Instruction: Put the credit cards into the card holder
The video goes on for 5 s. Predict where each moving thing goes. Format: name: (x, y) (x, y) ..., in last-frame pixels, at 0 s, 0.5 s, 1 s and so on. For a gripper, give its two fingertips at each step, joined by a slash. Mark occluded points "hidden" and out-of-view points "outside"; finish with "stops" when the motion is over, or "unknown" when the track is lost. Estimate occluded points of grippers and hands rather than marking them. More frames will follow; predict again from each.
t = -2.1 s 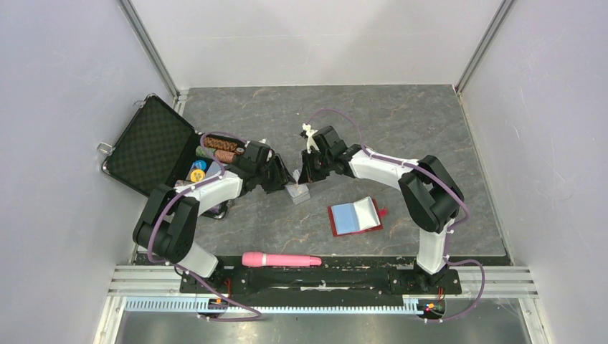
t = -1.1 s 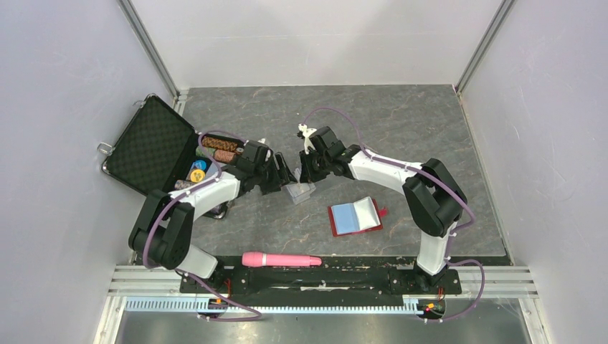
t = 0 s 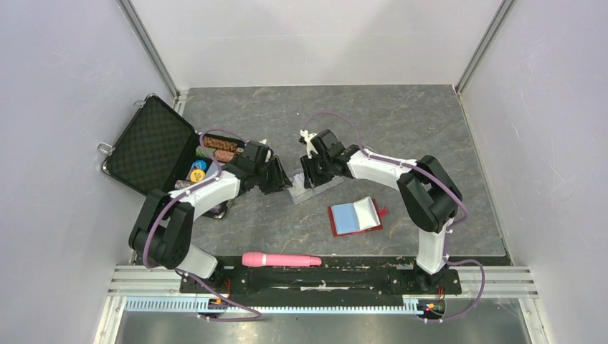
robot's right gripper: (307, 185)/(312, 183) (303, 187)/(303, 187) (299, 189)/(304, 187) (302, 187)/(302, 187) (304, 189)/(304, 189) (300, 188)/(304, 186) (302, 189)/(302, 189) (302, 189)/(302, 189) (295, 187)/(298, 186) (302, 188)/(307, 186) (302, 190)/(302, 190)

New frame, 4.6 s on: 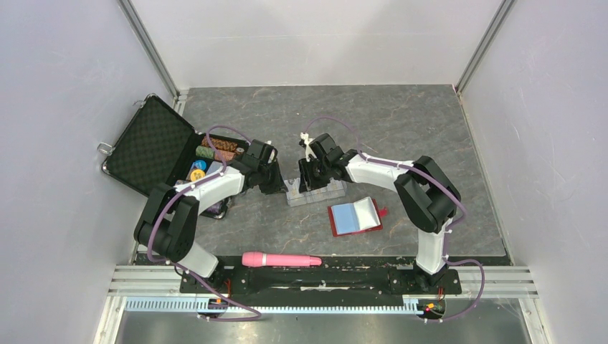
robot's right gripper: (301, 190)/(306, 189) (302, 190)/(302, 190) (302, 188)/(302, 188) (301, 188)/(303, 187) (297, 188)/(306, 185) (301, 187)/(301, 187) (298, 189)/(301, 188) (298, 187)/(300, 186) (295, 183)/(295, 183) (290, 185)/(291, 185) (294, 188)/(294, 188)

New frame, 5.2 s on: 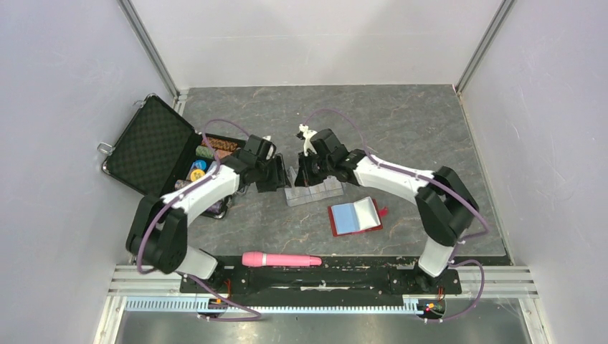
silver credit card: (294, 177) (322, 179) (344, 192) (365, 200) (363, 211) (361, 214) (360, 214) (358, 214) stops
robot's left gripper: (277, 189)/(290, 186) (286, 187)/(298, 183) (311, 213)/(318, 210) (329, 217)/(335, 216) (326, 225)/(327, 225) (328, 226)/(328, 226) stops
robot's right gripper: (297, 183)/(297, 183) (326, 185)/(326, 185) (340, 204)/(340, 204) (368, 204)/(368, 204) (364, 217)/(364, 217) (361, 220)/(361, 220) (359, 218)/(359, 218) (357, 217)/(357, 217) (353, 219)/(353, 219) (353, 218)/(359, 219) (348, 219)/(355, 219)

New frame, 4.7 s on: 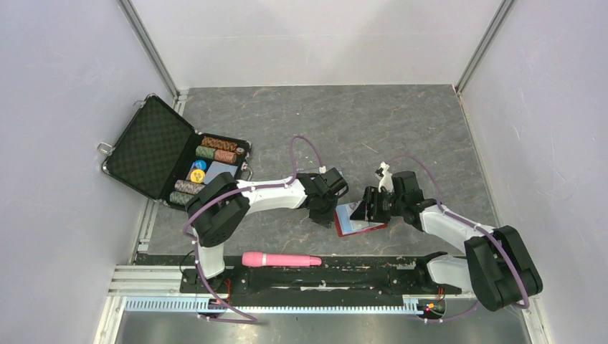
red card holder: (360, 218) (358, 218) (359, 219) (364, 222) (373, 222) (378, 222) (378, 221) (378, 222) (363, 231) stops
robot's left gripper: (330, 226)/(330, 226) (332, 225)/(332, 225) (331, 224)/(331, 224) (331, 220)/(334, 221) (340, 223)/(349, 224) (348, 219)/(356, 219) (342, 222)/(349, 221) stops
robot's right gripper: (352, 217)/(361, 218) (344, 219)/(350, 219) (344, 224)/(350, 224) (344, 226)/(361, 225) (352, 227)/(367, 225) (359, 224)/(379, 220) (358, 228)/(365, 227) (371, 221)/(378, 220) (356, 232)/(358, 232) (361, 226)/(361, 226) (362, 232)/(362, 232)

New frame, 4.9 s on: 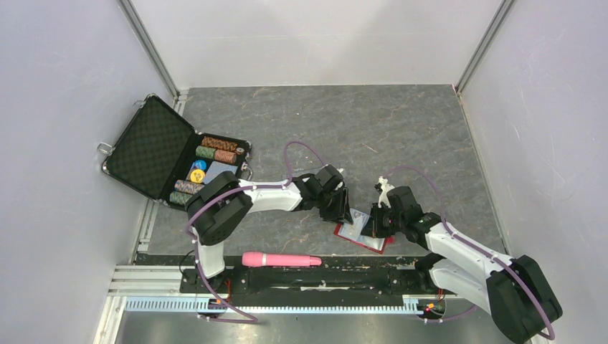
red card holder: (362, 232) (361, 232) (360, 232) (350, 230) (342, 228) stops
clear plastic card stand: (315, 185) (315, 185) (315, 185) (315, 185) (315, 185) (315, 186) (315, 187) (313, 189) (309, 189) (305, 190) (303, 190)
robot's left gripper: (344, 223)/(352, 222) (347, 223)/(361, 225) (345, 226)/(355, 228) (349, 227)/(349, 227) (332, 225)/(340, 227) (351, 231)/(360, 233) (351, 222)/(363, 225) (301, 189)/(311, 186) (292, 186)/(303, 183) (296, 190)/(307, 188) (299, 190)/(311, 191)
robot's right gripper: (362, 232)/(362, 232) (361, 232)/(361, 232) (361, 232)/(361, 232) (361, 230)/(361, 230) (360, 223)/(360, 223) (368, 212)/(368, 212) (361, 209)/(372, 208) (341, 187)/(356, 185) (332, 194)/(348, 191) (318, 205)/(331, 202) (330, 189)/(347, 188)

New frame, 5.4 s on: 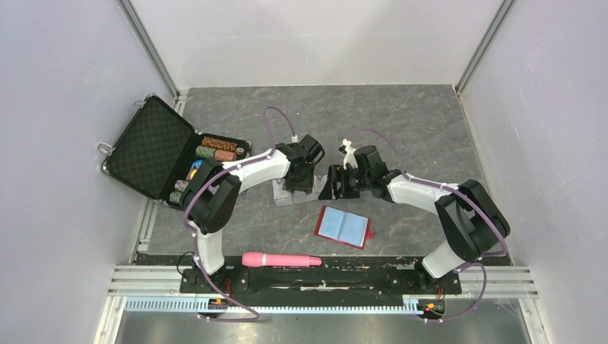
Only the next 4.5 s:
clear plastic card stand: (301, 190) (304, 192) (307, 193) (305, 195) (302, 197) (298, 202) (296, 206) (294, 203) (292, 196) (291, 193)
robot's left gripper: (294, 191)/(306, 192) (303, 192)/(315, 192) (300, 192)/(313, 192) (296, 194)/(311, 195) (305, 196)/(318, 195) (311, 199)/(322, 198) (301, 196)/(313, 195) (291, 198)/(308, 196) (297, 186)/(313, 186) (299, 190)/(313, 189)
robot's right gripper: (320, 197)/(334, 196) (315, 203)/(323, 202) (328, 183)/(343, 182) (324, 195)/(335, 195) (324, 199)/(333, 200) (325, 202)/(329, 202) (325, 201)/(328, 202) (324, 201)/(330, 202) (320, 196)/(331, 197) (322, 196)/(331, 196)

